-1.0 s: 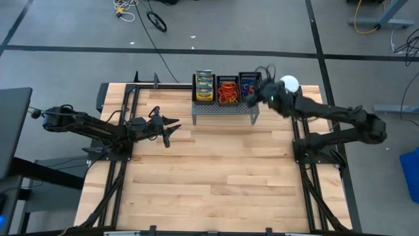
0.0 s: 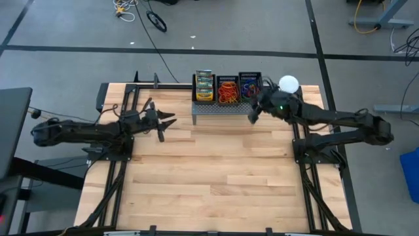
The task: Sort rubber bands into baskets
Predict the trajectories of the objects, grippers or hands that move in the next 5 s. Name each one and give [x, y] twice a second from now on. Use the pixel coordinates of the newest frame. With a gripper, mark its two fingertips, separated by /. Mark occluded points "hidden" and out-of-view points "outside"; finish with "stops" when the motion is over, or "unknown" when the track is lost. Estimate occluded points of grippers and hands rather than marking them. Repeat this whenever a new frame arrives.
robot's left gripper: [175, 114]/[177, 119] [164, 109]/[166, 114] [159, 107]/[161, 112] stops
robot's right gripper: [246, 97]/[250, 92] [243, 119]/[243, 119] [254, 123]/[254, 123] [261, 122]/[261, 122] [266, 115]/[266, 115] [262, 119]/[263, 118] stops

